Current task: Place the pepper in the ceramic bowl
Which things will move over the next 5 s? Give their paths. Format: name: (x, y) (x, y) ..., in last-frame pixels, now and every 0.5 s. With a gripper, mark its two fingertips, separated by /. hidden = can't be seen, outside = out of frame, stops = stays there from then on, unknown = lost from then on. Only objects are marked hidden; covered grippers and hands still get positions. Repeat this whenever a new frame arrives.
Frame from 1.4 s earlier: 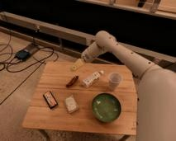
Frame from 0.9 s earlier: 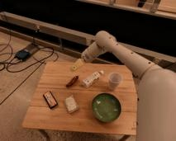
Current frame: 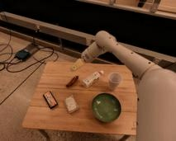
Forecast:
robot's right gripper: (72, 71)/(80, 64) (72, 71)/(80, 64) (71, 73)/(78, 62) (69, 75)/(71, 62) (70, 79)/(70, 66) (71, 81)/(71, 68) (70, 86)/(70, 73) (71, 89)/(70, 76) (71, 89)/(71, 77) (72, 85)/(72, 81) (71, 81)/(71, 80)

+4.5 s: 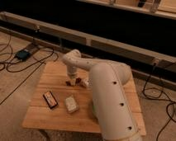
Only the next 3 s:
dark red pepper: (73, 82) (72, 78) (71, 78) (80, 83) (89, 94) (97, 100) (102, 101)
robot's right gripper: (72, 85)/(72, 81) (71, 81)/(71, 80) (70, 81)/(70, 80) (78, 86)/(78, 85) (88, 96)/(88, 95) (94, 107)/(97, 102) (95, 108)/(105, 97)

